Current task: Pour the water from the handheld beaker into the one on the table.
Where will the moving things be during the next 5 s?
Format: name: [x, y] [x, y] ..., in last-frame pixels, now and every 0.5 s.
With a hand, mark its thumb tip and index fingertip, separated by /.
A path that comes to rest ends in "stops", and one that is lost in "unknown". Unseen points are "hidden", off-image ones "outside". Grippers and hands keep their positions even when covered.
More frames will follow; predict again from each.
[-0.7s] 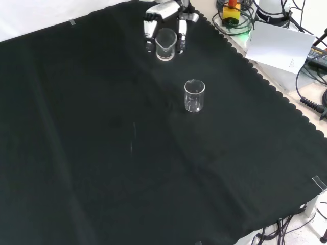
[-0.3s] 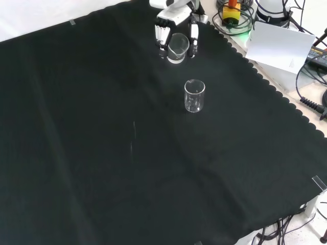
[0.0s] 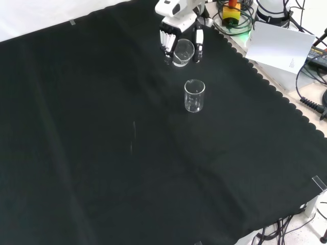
clear glass beaker: [183, 53] [186, 58] [189, 63] [192, 67] [194, 68] stops
white five-fingered robot hand: [197, 61]/[168, 62] [200, 64]/[172, 68] [204, 67]/[175, 74] [207, 70]/[178, 79] [207, 71]/[179, 81] [209, 72]/[180, 83] [209, 71]/[180, 83] [206, 69]/[178, 81] [207, 69]/[179, 81] [208, 70]/[180, 83] [208, 71]/[181, 84]

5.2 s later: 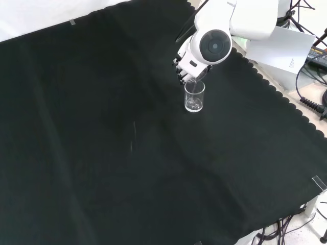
clear glass beaker: [196, 68] [196, 69] [196, 68] [196, 68] [196, 68] [197, 68] [196, 68] [195, 66] [192, 64] [188, 62] [177, 60]
white five-fingered robot hand: [208, 71]/[181, 84] [209, 71]/[182, 85] [209, 71]/[182, 85] [209, 71]/[182, 85] [209, 71]/[182, 85] [209, 71]/[183, 85] [209, 71]/[182, 84] [208, 68]/[180, 81] [206, 65]/[176, 77] [201, 64]/[172, 74] [190, 65]/[161, 70]

